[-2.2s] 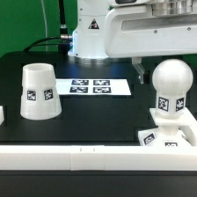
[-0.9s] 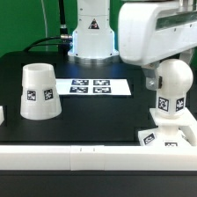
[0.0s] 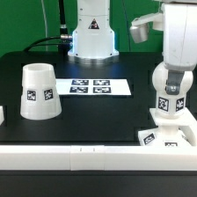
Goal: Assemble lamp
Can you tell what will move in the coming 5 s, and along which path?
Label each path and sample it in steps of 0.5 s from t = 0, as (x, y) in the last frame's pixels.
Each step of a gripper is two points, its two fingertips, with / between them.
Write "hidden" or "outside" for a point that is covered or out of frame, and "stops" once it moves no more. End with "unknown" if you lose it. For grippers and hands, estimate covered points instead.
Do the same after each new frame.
gripper: (174, 91)/(170, 78) (175, 90)/(166, 79) (175, 90)/(167, 79) (164, 89)/(174, 80) (161, 87)/(185, 81) (157, 85)/(189, 83) (152, 83)/(190, 84) (156, 81)/(189, 86) (161, 79)/(187, 87) (164, 78)/(189, 89) (158, 80)/(195, 87)

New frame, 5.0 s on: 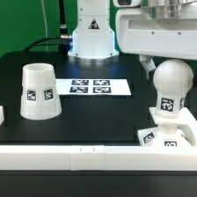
gripper: (158, 80)/(195, 87) (154, 83)/outside (152, 84)/outside (160, 86)/outside (162, 91)/(186, 80) (165, 93)/(178, 81) (174, 93)/(169, 79) (186, 92)/(166, 78) (183, 91)/(166, 80) (174, 91)/(168, 80) (165, 88)/(179, 79)

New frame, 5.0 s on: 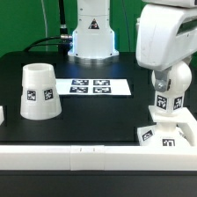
white lamp bulb: (171, 86) (171, 86) (171, 86) (168, 85) (164, 85) stops
white lamp base: (166, 131) (166, 131) (166, 131) (162, 131) (157, 131) stops
gripper: (165, 88)/(179, 79) (160, 86)/(184, 81) (156, 84)/(189, 83) (150, 82)/(187, 85) (147, 79)/(183, 86) (142, 71)/(186, 77) (111, 55)/(153, 55) (113, 56)/(154, 56) (79, 53)/(117, 53) (60, 53)/(98, 52) (42, 60)/(77, 57)

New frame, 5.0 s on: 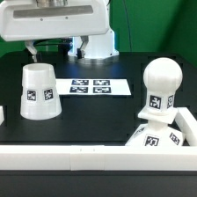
white conical lampshade: (40, 92) (40, 92) (40, 92) (46, 93) (57, 91) (88, 68) (105, 53) (110, 44) (132, 13) (160, 28) (169, 53)
gripper: (42, 60)/(77, 57) (39, 70)/(73, 68) (42, 77)/(70, 75) (54, 75)/(56, 75) (61, 75)/(63, 75) (108, 50)/(111, 50) (125, 33)/(128, 32) (129, 24)/(132, 24) outside (189, 10)/(192, 10) (192, 34)/(195, 33)

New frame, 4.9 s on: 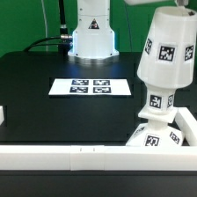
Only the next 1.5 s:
white lamp base: (156, 131) (156, 131) (156, 131) (148, 131)
white conical lampshade: (170, 49) (165, 68) (161, 78) (152, 91)
gripper: (193, 29)/(195, 28) (188, 51)/(191, 50) (182, 56)/(187, 55) (148, 55)/(182, 50)

